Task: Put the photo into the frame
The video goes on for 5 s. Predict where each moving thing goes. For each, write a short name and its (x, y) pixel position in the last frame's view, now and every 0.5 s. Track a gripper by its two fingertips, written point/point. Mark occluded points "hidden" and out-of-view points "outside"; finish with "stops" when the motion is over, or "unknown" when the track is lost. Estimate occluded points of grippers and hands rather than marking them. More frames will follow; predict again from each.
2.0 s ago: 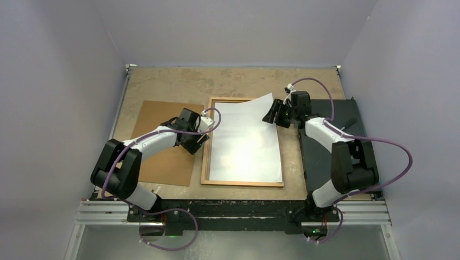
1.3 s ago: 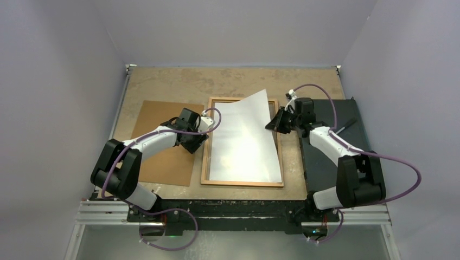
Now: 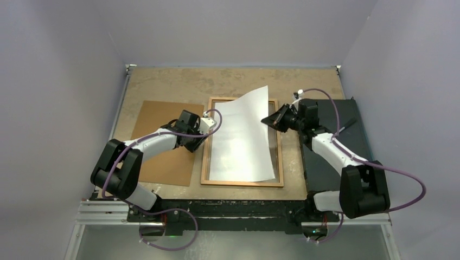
white photo sheet: (243, 139) (243, 140) (244, 141) (247, 133) (248, 125) (235, 128) (230, 133) (236, 137) (240, 139) stops
robot's left gripper: (193, 143)/(197, 147) (194, 144)/(197, 147) (195, 144)/(197, 146) (196, 144)/(197, 146) (185, 138)/(186, 139) stops
robot's right gripper: (262, 120)/(262, 120) (263, 123)/(263, 123) (263, 127)/(269, 130) (263, 115)/(263, 115) (258, 107)/(258, 107) (241, 102)/(241, 102) (251, 117)/(251, 117) (259, 122)/(259, 122) (265, 126)/(265, 126) (268, 124)/(268, 124) (266, 127)/(267, 128)

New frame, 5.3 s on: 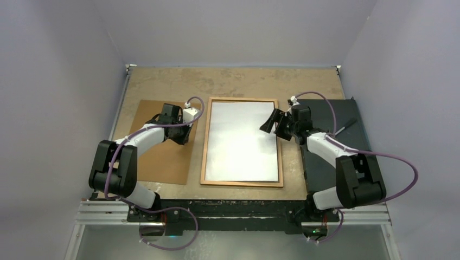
brown backing board: (162, 141) (162, 141) (162, 141) (162, 141) (162, 141) (162, 141) (159, 139) (157, 134) (167, 136) (173, 134) (182, 123)
robot's left gripper: (187, 140)/(188, 141) (187, 139)/(188, 140) (136, 104)/(145, 107) (113, 137)/(119, 138) (118, 138)/(124, 140) (123, 136)/(128, 137) (128, 134)/(131, 135) (133, 135)/(135, 135) (142, 136)/(143, 136) (143, 136)/(148, 138) (146, 116)/(159, 128)
robot's right gripper: (261, 127)/(274, 133) (266, 125)/(283, 130) (202, 121)/(222, 121) (182, 144)/(201, 143) (180, 143)/(199, 143) (174, 140)/(193, 143) (175, 139)/(190, 145) (164, 119)/(173, 124) (167, 131)/(176, 136) (185, 136)/(185, 136) (199, 118)/(199, 118)

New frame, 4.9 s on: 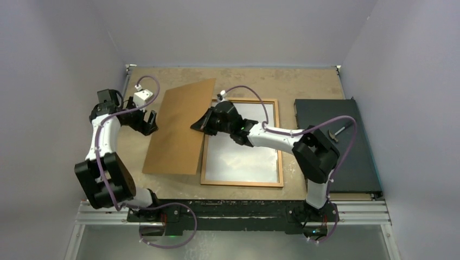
brown backing board: (180, 128) (190, 101) (184, 97) (171, 99) (170, 104) (173, 108) (176, 112) (176, 112) (174, 112) (157, 94) (197, 66)
robot's left gripper: (145, 119)/(158, 128) (157, 117)/(166, 138) (158, 117)/(165, 132) (162, 116)/(163, 120) (162, 118)/(162, 119) (163, 119)/(163, 120) (166, 122)/(166, 123) (167, 123)/(167, 124) (166, 119)/(167, 121) (130, 74)/(152, 91) (128, 68)/(154, 88)
robot's right gripper: (192, 126)/(192, 126) (205, 98)/(205, 98) (199, 94)/(199, 94) (189, 97)/(189, 97) (182, 104)/(194, 113) (212, 122)/(223, 106) (214, 127)/(218, 104) (205, 122)/(208, 111) (206, 116)/(206, 116) (201, 103)/(201, 103) (211, 89)/(211, 89)

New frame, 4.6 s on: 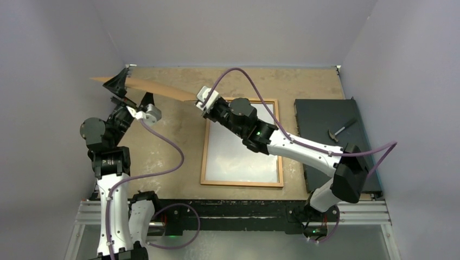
brown backing board: (151, 88) (214, 58) (228, 87) (242, 107) (244, 121) (246, 133) (246, 137) stops
robot's left gripper: (126, 68)/(150, 86) (130, 70)/(155, 91) (136, 73)/(160, 91) (149, 98)/(168, 111) (167, 122)/(182, 133) (172, 124)/(188, 132) (181, 131)/(195, 139) (187, 132)/(198, 140) (190, 131)/(200, 139) (195, 132)/(203, 139) (198, 133)/(203, 137)
robot's right gripper: (200, 97)/(200, 97) (226, 69)/(226, 69) (246, 73)/(246, 73) (264, 96)/(264, 96) (272, 108)/(272, 108) (269, 114)/(269, 114) (268, 119)/(268, 119) (268, 119)/(268, 119) stops

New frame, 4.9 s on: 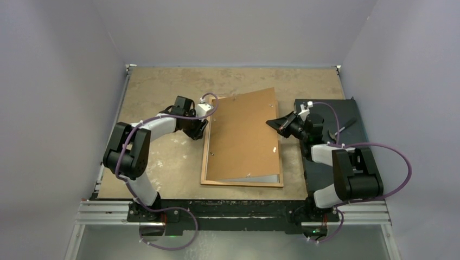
robot's left gripper: (197, 133)/(202, 137) (202, 135)/(204, 137) (201, 138)/(203, 139) (200, 140)/(202, 141) (201, 140)/(201, 141) (200, 141)/(201, 142) (197, 142)/(197, 143) stops
robot's right gripper: (267, 121)/(267, 121) (267, 123)/(267, 123) (261, 124)/(272, 133) (259, 127)/(276, 133) (256, 130)/(273, 135) (260, 124)/(278, 127) (246, 153)/(251, 153) (242, 183)/(242, 183) (245, 186)/(245, 186) (247, 186)/(247, 186) (247, 183)/(247, 183)

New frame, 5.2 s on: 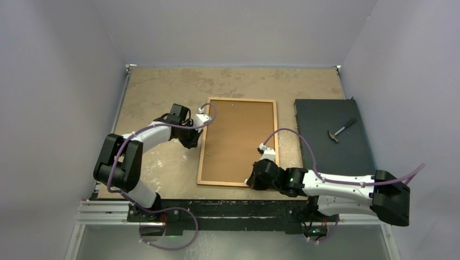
robot's right gripper: (247, 182)/(247, 182) (247, 183)/(247, 183) (246, 182)/(246, 182) (244, 181)/(244, 181) (243, 180)/(243, 180) (228, 167)/(230, 167) (210, 159)/(218, 157) (207, 153)/(215, 150) (205, 156)/(212, 153) stops

